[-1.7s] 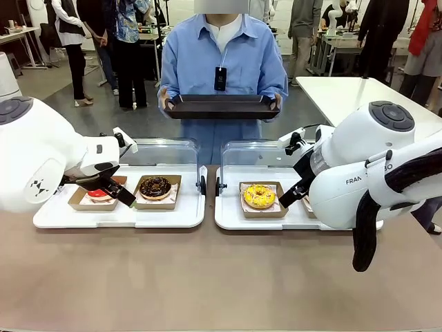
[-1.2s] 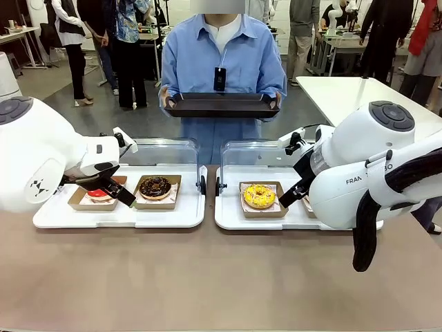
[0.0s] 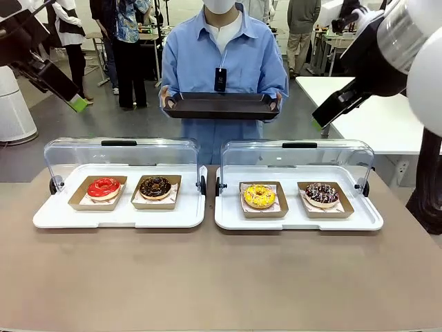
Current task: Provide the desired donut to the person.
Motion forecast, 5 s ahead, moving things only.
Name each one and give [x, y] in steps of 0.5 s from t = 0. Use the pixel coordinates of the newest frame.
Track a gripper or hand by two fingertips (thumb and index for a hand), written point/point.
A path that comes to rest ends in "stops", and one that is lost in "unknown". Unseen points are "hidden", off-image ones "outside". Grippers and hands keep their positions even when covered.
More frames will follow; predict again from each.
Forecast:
hand on the left: [164, 105]/[172, 105] [164, 105]/[172, 105] [164, 105]/[172, 105] [165, 106]/[173, 105] [165, 106]/[173, 106] [164, 107]/[173, 106] [164, 110]/[166, 110] [163, 113]/[160, 116] [159, 112]/[156, 123] [156, 112]/[153, 130] [152, 112]/[150, 135]
hand on the right: [279, 104]/[271, 106] [279, 104]/[271, 107] [278, 104]/[271, 106] [279, 104]/[271, 108] [278, 105]/[271, 109] [277, 106]/[270, 110] [273, 102]/[270, 111] [270, 97]/[270, 111] [267, 94]/[269, 108] [265, 90]/[267, 104] [263, 87]/[265, 101]
robot's left gripper: [81, 108]/[51, 90] [83, 112]/[58, 95] [68, 102]/[73, 84] [48, 107]/[54, 91] [35, 116]/[47, 101] [28, 135]/[47, 118] [25, 144]/[43, 126] [17, 141]/[32, 123] stops
robot's right gripper: [352, 105]/[317, 125] [343, 113]/[313, 133] [348, 107]/[342, 124] [380, 109]/[374, 122] [386, 137]/[387, 154] [402, 137]/[404, 157] [413, 131]/[414, 151] [415, 130]/[416, 150] stops

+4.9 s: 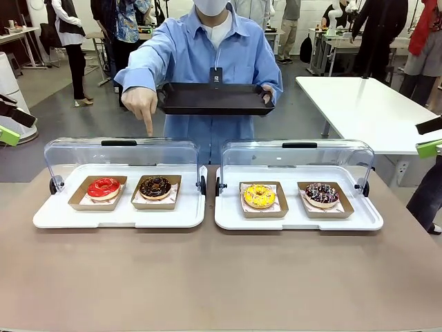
black serving tray: [216, 99] [214, 101] [213, 103] [216, 106] [219, 111] stops
hand on the right: [263, 87]/[265, 101] [261, 89]/[263, 103] [260, 90]/[262, 105] [265, 92]/[266, 107] [268, 97]/[269, 111] stops
robot's left gripper: [18, 142]/[34, 125] [18, 142]/[34, 125] [18, 142]/[34, 125] [20, 164]/[43, 140] [76, 200]/[96, 176] [117, 215]/[129, 190] [117, 215]/[129, 190] [120, 215]/[132, 191] [130, 211]/[139, 191] [134, 213]/[142, 192] [132, 215]/[141, 193]

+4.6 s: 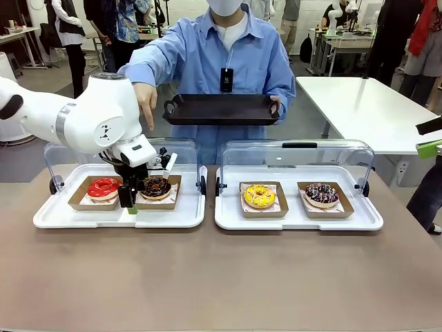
chocolate donut in cardboard box: [156, 192] [156, 192] [156, 192] [156, 192] [156, 192] [155, 193] [150, 192] [137, 191] [128, 177] [127, 149] [128, 149]
hand on the left: [154, 108]/[152, 130] [154, 107]/[152, 130] [153, 107]/[151, 129] [152, 107]/[151, 129] [152, 107]/[150, 129] [151, 107]/[148, 129] [156, 104]/[153, 119] [163, 105]/[163, 108] [175, 100]/[172, 111] [174, 100]/[169, 110] [167, 101]/[160, 111]
robot's left gripper: [134, 213]/[142, 192] [132, 215]/[140, 194] [133, 218]/[141, 197] [137, 212]/[139, 207] [138, 211]/[138, 210] [138, 211]/[138, 210] [136, 208]/[136, 208] [115, 205]/[115, 204] [100, 194]/[101, 193] [102, 166]/[102, 166] [103, 166]/[103, 166]

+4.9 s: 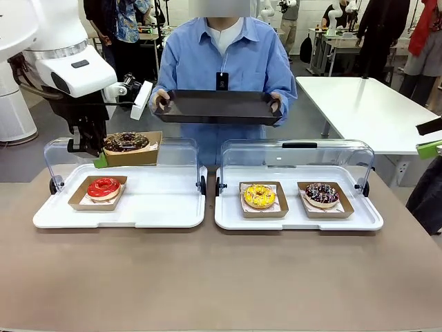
chocolate donut in cardboard box: [128, 149] [128, 149] [128, 149] [128, 149] [131, 146] [164, 108] [192, 91] [193, 99] [179, 107] [174, 111] [172, 114]
black serving tray: [218, 107] [213, 122] [211, 122] [211, 122] [211, 122] [210, 121] stops
hand on the left: [169, 98]/[163, 108] [157, 110]/[150, 124] [154, 111]/[146, 125] [154, 110]/[146, 124] [153, 109]/[146, 124] [151, 106]/[145, 122] [150, 102]/[146, 121] stops
hand on the right: [271, 94]/[274, 109] [274, 104]/[275, 124] [272, 104]/[274, 124] [272, 104]/[274, 124] [272, 104]/[274, 124] [273, 102]/[274, 123] stops
robot's left gripper: [103, 166]/[103, 166] [103, 166]/[103, 166] [103, 166]/[103, 166] [103, 166]/[103, 166] [104, 163]/[105, 162] [136, 126]/[136, 126] [178, 100]/[178, 99] [176, 109]/[176, 109] [160, 114]/[160, 114] [155, 118]/[156, 116] [154, 119]/[157, 114]

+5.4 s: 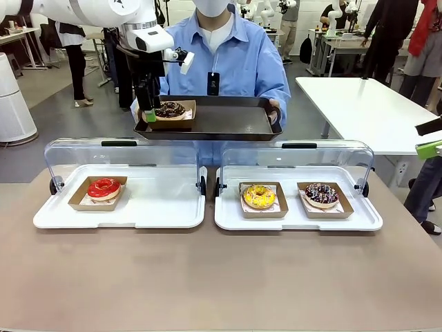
chocolate donut in cardboard box: [171, 114] [168, 116] [166, 116] [169, 111] [179, 103] [183, 106] [186, 111] [186, 112] [185, 112] [183, 112] [181, 112]
black serving tray: [208, 118] [205, 118] [203, 119] [207, 115] [213, 107] [215, 109] [217, 114] [216, 114] [215, 115] [213, 115] [211, 114]
hand on the left: [147, 102]/[145, 120] [144, 104]/[142, 121] [141, 105]/[139, 122] [147, 100]/[145, 117] [157, 93]/[156, 108] [163, 97]/[162, 111] [166, 102]/[166, 116] [166, 103]/[166, 117] [166, 104]/[165, 118] stops
hand on the right: [270, 101]/[271, 120] [267, 101]/[268, 120] [265, 101]/[267, 120] [267, 98]/[269, 117] [267, 91]/[270, 109] [266, 94]/[270, 111] [265, 100]/[269, 115] [264, 100]/[269, 116] [264, 101]/[268, 117] [267, 102]/[269, 120] [269, 103]/[269, 123]
robot's left gripper: [151, 121]/[158, 106] [151, 121]/[158, 106] [147, 122]/[155, 107] [114, 145]/[129, 126] [97, 166]/[114, 143] [100, 165]/[118, 142] [88, 132]/[107, 108] [16, 120]/[44, 97] [3, 141]/[28, 122] outside/[12, 127] outside/[7, 130]

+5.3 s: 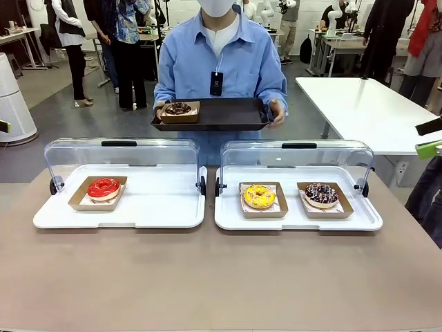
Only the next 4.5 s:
hand on the left: [164, 104]/[160, 118] [164, 104]/[162, 118] [163, 104]/[159, 117] [161, 104]/[157, 118] [155, 107]/[152, 121] [155, 107]/[152, 121] [157, 106]/[153, 120] [161, 103]/[157, 118] [165, 103]/[160, 117] [166, 102]/[162, 117]
hand on the right: [271, 104]/[269, 124] [274, 77]/[272, 82] [258, 108]/[262, 120] [256, 118]/[256, 133] [251, 121]/[253, 138] [254, 122]/[255, 139] [256, 122]/[257, 138] [259, 119]/[259, 137] [260, 116]/[259, 134] [260, 114]/[259, 133]
robot's right gripper: [418, 131]/[419, 152] [418, 131]/[419, 152] [418, 131]/[419, 152] [418, 131]/[419, 152] [418, 131]/[419, 152] [396, 129]/[397, 153] [337, 158]/[341, 184] [306, 170]/[306, 193] [302, 168]/[301, 191] [301, 170]/[301, 193]

